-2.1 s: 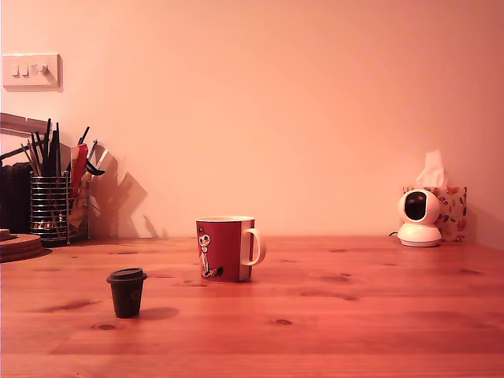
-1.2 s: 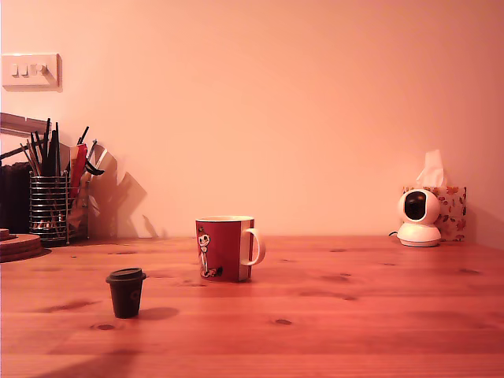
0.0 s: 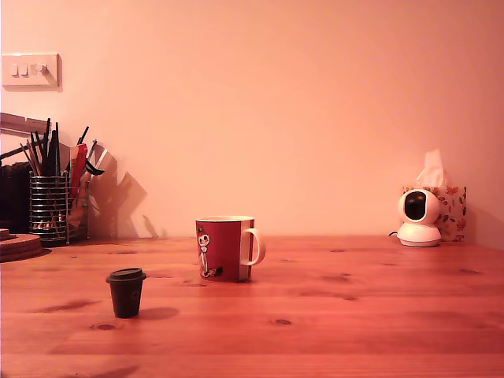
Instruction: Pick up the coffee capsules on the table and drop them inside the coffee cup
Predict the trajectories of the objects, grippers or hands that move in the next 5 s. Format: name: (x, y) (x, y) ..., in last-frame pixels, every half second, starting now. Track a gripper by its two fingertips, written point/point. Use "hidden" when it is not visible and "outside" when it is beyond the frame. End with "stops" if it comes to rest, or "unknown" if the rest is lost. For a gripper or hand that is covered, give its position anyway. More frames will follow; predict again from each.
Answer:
black coffee capsule: (127, 293) (127, 293) (127, 293) (127, 293) (127, 293) (127, 293) (127, 293) (127, 293) (133, 236) (148, 179) (170, 144)
gripper: (3, 219)/(9, 215) (10, 237)/(34, 220) (34, 224)/(61, 218) (50, 253)/(79, 254) (70, 284)/(97, 288) (109, 295)/(136, 300) (128, 297)/(153, 302) (134, 300)/(147, 302) (138, 282)/(149, 284) (155, 180)/(166, 178) (177, 154)/(188, 149)

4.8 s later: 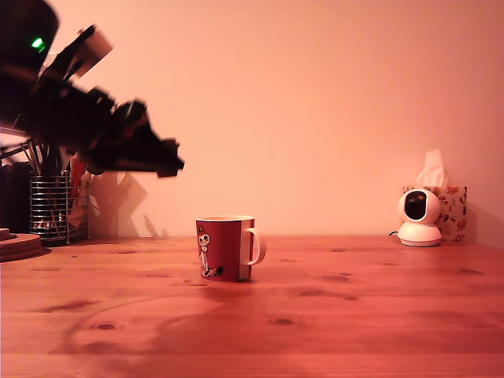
black coffee capsule: (165, 158) (177, 123) (208, 147) (218, 165) (218, 180) hidden hidden hidden hidden hidden hidden
blue coffee capsule: hidden hidden hidden hidden hidden hidden hidden hidden (342, 329) (50, 291) (50, 291)
gripper: (170, 170)/(181, 166) (182, 133)/(193, 128) (210, 159)/(221, 154) (220, 175)/(232, 171) (220, 194)/(231, 192) (222, 186)/(240, 183) (233, 170)/(236, 169) (208, 149)/(208, 149) (186, 151)/(187, 151) (138, 119)/(138, 119) (104, 114)/(104, 114)

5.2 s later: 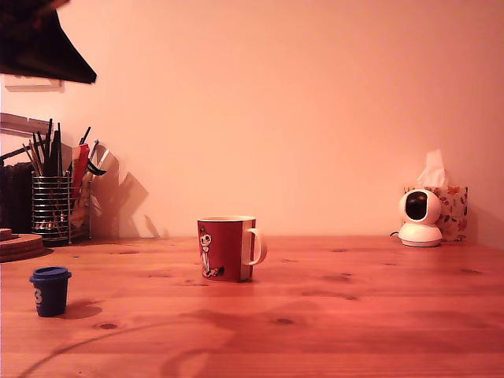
gripper: (94, 81)/(94, 81) (57, 96)/(57, 96) (1, 97)/(1, 97) outside outside outside outside outside outside outside outside/(18, 226)

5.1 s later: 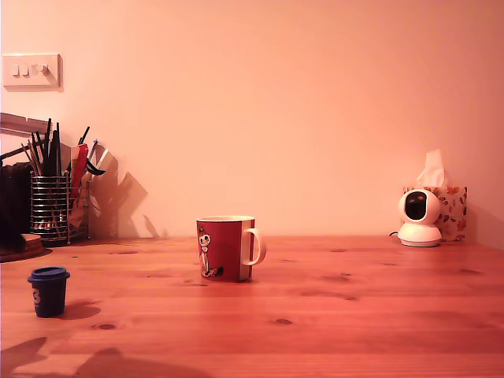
blue coffee capsule: (50, 291) (50, 291) (50, 291) (50, 291) (50, 291) (50, 291) (52, 291) (64, 260) (79, 220) (97, 191) (121, 168)
gripper: outside/(18, 240) outside/(44, 271) (24, 291)/(68, 295) (30, 305)/(75, 308) (50, 304)/(92, 305) (58, 302)/(94, 304) (68, 302)/(83, 303) (76, 297)/(91, 297) (102, 207)/(115, 205) (117, 206)/(129, 202) (135, 188)/(147, 183)

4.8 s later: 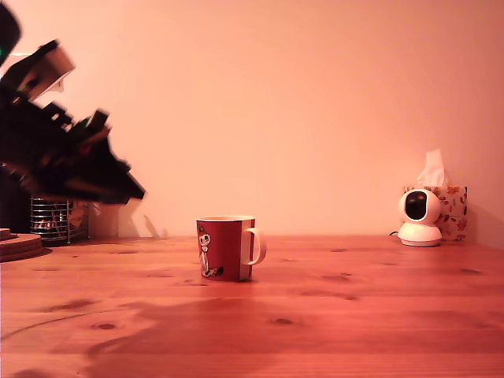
blue coffee capsule: (113, 183) (134, 146) (154, 145) (187, 161) (209, 175) (215, 192) hidden hidden hidden hidden hidden
gripper: (129, 200)/(141, 195) (147, 164)/(158, 159) (169, 163)/(180, 159) (198, 180)/(209, 176) (218, 193)/(229, 191) (220, 211)/(231, 210) (217, 213)/(231, 211) (210, 215)/(236, 213) (217, 204)/(226, 202) (195, 181)/(195, 181) (150, 139)/(151, 139)

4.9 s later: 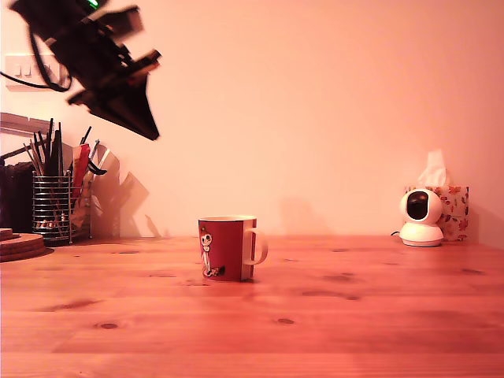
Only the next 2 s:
gripper: (158, 139)/(158, 139) (109, 148)/(109, 148) (53, 108)/(53, 108) outside outside

